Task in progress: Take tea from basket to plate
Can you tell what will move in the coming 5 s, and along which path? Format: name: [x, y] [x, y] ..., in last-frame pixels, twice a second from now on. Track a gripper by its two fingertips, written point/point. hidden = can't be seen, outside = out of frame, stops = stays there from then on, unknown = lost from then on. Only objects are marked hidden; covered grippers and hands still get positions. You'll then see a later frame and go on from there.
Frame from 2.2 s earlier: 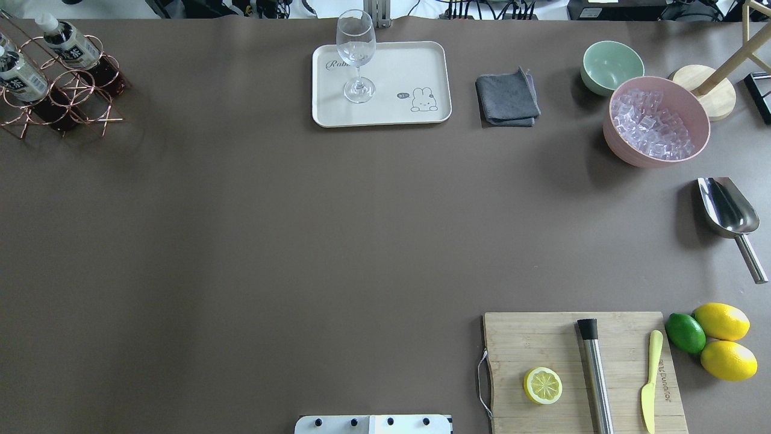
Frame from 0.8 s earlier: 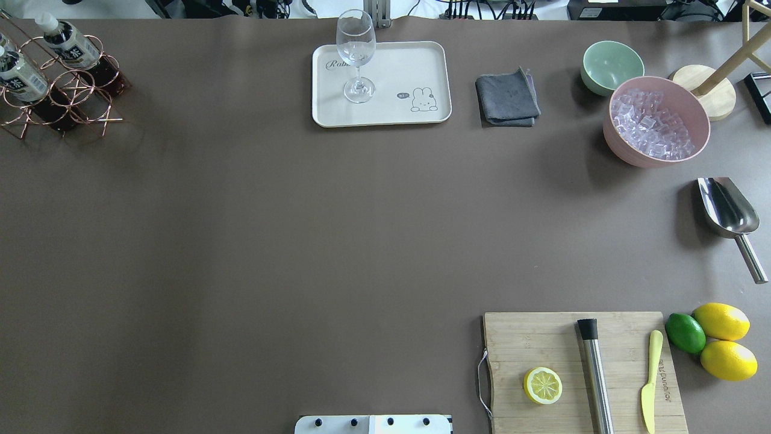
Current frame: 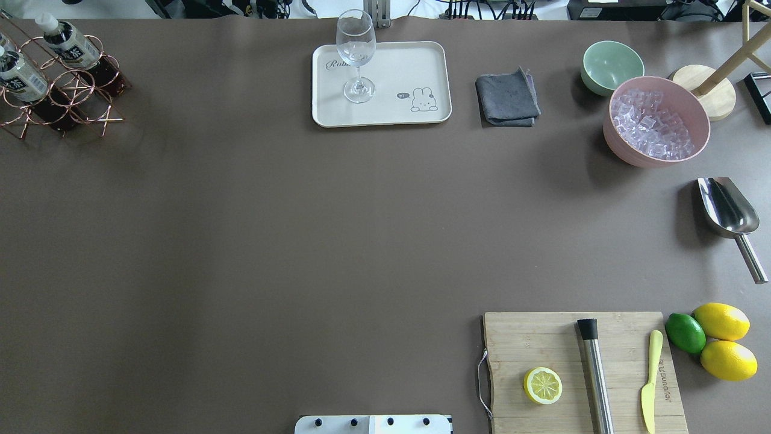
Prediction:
robot's right gripper: outside outside [748, 133]/[770, 113] [683, 118]/[693, 87] [658, 102]/[667, 65] [654, 108]/[657, 61] [614, 134]/[614, 80] [564, 134]/[571, 82] [550, 148]/[556, 95] [550, 154]/[555, 99] [544, 148]/[548, 92]

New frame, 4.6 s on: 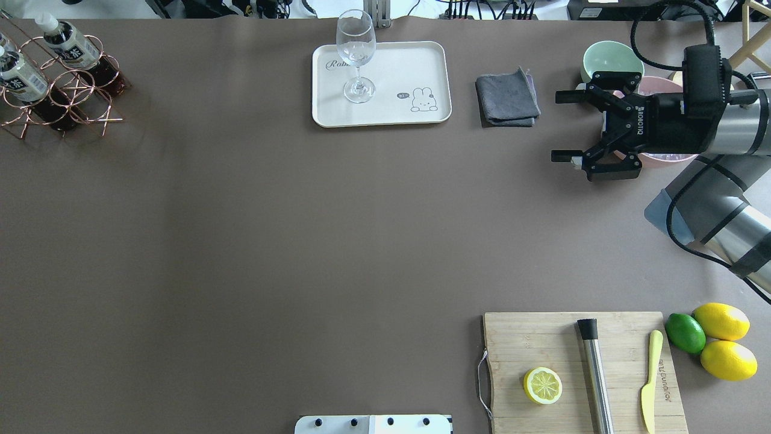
copper wire basket: [43, 80] [44, 78] [45, 85] [46, 92] [116, 146] [225, 186] [288, 211] [333, 225] [346, 215] [355, 220] [349, 221]
tea bottle with white cap: [82, 57] [83, 56] [86, 55] [90, 55] [171, 107] [282, 151] [343, 178] [386, 194] [396, 183] [405, 187] [398, 190]
tea bottle with white cap: [34, 88] [34, 87] [31, 93] [29, 101] [107, 158] [224, 201] [288, 229] [334, 244] [348, 233] [356, 238] [351, 240]
tea bottle with white cap: hidden hidden hidden hidden [64, 106] [171, 152] [236, 181] [283, 196] [295, 188] [305, 194] [297, 197]
robot's left gripper: outside outside outside outside [4, 44]/[3, 26] [160, 99]/[159, 82] [270, 153]/[270, 136] [313, 164]/[312, 147] [330, 155]/[329, 139] [332, 158]/[331, 141] [340, 165]/[338, 149]
robot's right gripper: [550, 153]/[554, 99] [542, 146]/[545, 90] [540, 145]/[544, 89] [540, 144]/[544, 88] [540, 144]/[544, 88] [538, 146]/[542, 90] [534, 152]/[537, 96] [533, 160]/[535, 105] [528, 170]/[529, 115] [524, 179]/[524, 125] [518, 191]/[518, 138]

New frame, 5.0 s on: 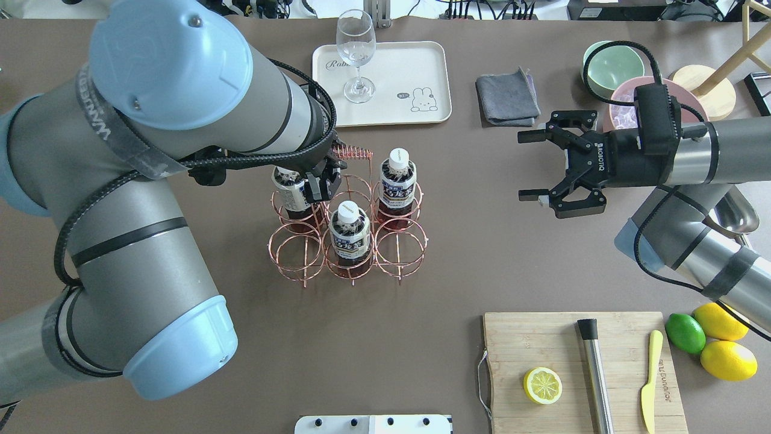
copper wire basket: [348, 221] [353, 225] [355, 224] [356, 223] [354, 224] [355, 223] [355, 222] [359, 221] [363, 216] stops
tea bottle with white cap: [398, 190] [403, 195] [404, 193] [404, 192] [402, 192] [402, 190] [402, 190] [405, 183] [415, 144] [449, 77] [480, 16]
tea bottle with white cap: [351, 240] [354, 244] [356, 243] [357, 241] [355, 242] [356, 241] [358, 239] [361, 236] [366, 229] stops
tea bottle with white cap: [296, 197] [303, 200] [304, 199] [304, 198] [301, 199] [301, 199] [302, 198] [306, 196] [308, 193] stops
robot's right gripper: [518, 193]/[517, 139] [479, 220]/[479, 167] [447, 206]/[450, 154] [430, 165]/[439, 117] [398, 182]/[409, 134] [390, 184]/[400, 139] [386, 181]/[395, 145] [388, 163]/[392, 146] [398, 121]/[403, 103] [442, 21]/[449, 3] outside

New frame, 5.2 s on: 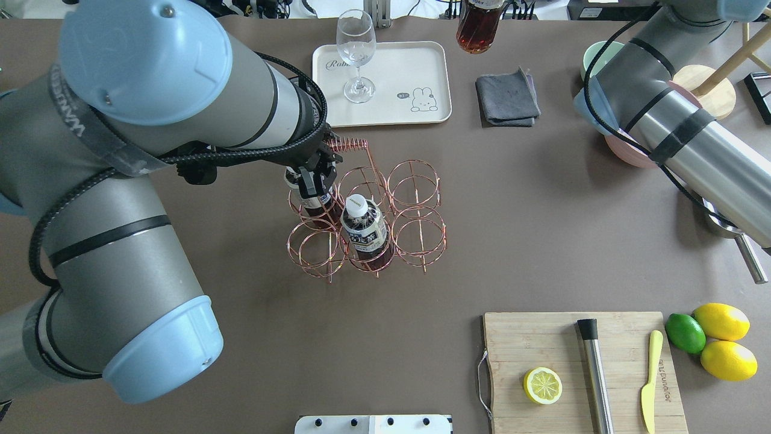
copper wire basket: [365, 213] [308, 196] [193, 151] [118, 112] [52, 75] [41, 67] [55, 77] stops
tea bottle with white cap: [484, 2] [453, 29] [437, 50] [430, 58] [425, 64] stops
tea bottle with white cap: [367, 233] [308, 215] [185, 165] [107, 126] [40, 91] [28, 78] [38, 88] stops
tea bottle with white cap: [313, 194] [259, 164] [148, 111] hidden hidden hidden [10, 63] stops
robot's left gripper: [334, 158]/[332, 142] [269, 131]/[269, 114] [115, 66]/[117, 50] outside outside outside outside outside outside outside outside
robot's right gripper: outside outside outside [423, 17]/[437, 10] [417, 21]/[433, 12] [406, 14]/outside outside [460, 58]/[488, 30] [561, 137]/[592, 116] [710, 161]/[744, 160] outside

